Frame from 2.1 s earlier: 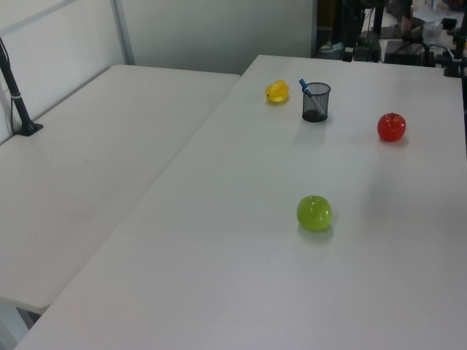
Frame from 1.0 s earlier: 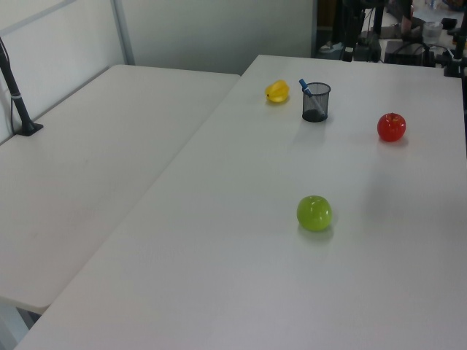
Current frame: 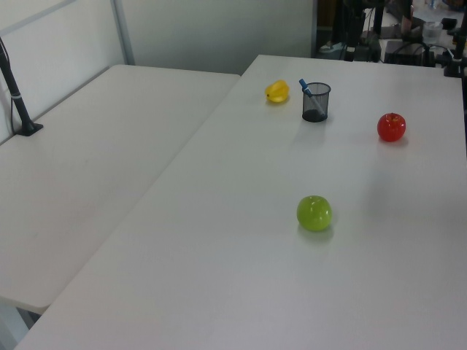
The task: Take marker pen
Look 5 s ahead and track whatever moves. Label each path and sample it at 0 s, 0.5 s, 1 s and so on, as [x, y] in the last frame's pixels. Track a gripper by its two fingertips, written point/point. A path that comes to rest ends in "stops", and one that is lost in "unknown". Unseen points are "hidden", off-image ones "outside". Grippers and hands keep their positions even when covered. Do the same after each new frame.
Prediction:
blue and white marker pen: [313, 98] [313, 98] [313, 98] [313, 98] [313, 98] [313, 98] [313, 98] [313, 98] [313, 99] [311, 97] [317, 78]
gripper: [350, 47]/[347, 60] [353, 44]/[351, 57] [347, 37]/[341, 50] [334, 39]/[325, 52] [328, 41]/[318, 55] [322, 50]/[311, 64] [314, 63]/[304, 74] [309, 70]/[300, 80] [305, 79]/[298, 87] [302, 83]/[299, 85] [300, 55]/[297, 58]

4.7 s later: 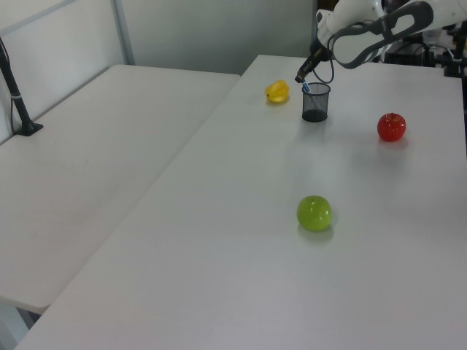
blue and white marker pen: [310, 96] [322, 65] [333, 56] [336, 103] [330, 147] [317, 172] [316, 179] [315, 183] stops
gripper: [300, 77]/[298, 80] [306, 33]/[303, 36] [321, 40]/[318, 42] [320, 88]/[318, 90] [310, 136]/[308, 138] [297, 162]/[295, 164] [296, 164]/[291, 173] [298, 143]/[288, 155] [338, 84]/[322, 93] [369, 43]/[353, 50] [359, 41]/[349, 51]

